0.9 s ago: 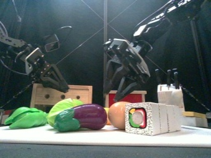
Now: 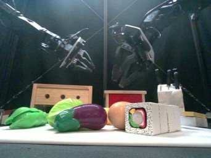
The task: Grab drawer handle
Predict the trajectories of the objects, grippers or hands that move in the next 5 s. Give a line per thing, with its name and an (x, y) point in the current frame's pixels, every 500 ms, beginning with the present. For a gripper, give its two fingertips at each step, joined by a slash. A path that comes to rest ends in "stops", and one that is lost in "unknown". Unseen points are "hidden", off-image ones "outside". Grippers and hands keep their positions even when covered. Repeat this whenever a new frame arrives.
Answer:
left gripper: (95, 68)/(91, 72) (110, 85)/(106, 88) (115, 91)/(111, 93) (116, 93)/(111, 95) (117, 93)/(112, 96) (118, 94)/(114, 96) (121, 93)/(116, 95) stops
right gripper: (114, 81)/(121, 87) (119, 84)/(127, 88) (124, 88)/(131, 91) (127, 90)/(134, 93) (127, 91)/(134, 92) (129, 95)/(137, 97) (131, 99)/(139, 99) (124, 104)/(133, 104) (123, 107)/(135, 108) (122, 110)/(135, 110) (121, 111)/(133, 111)

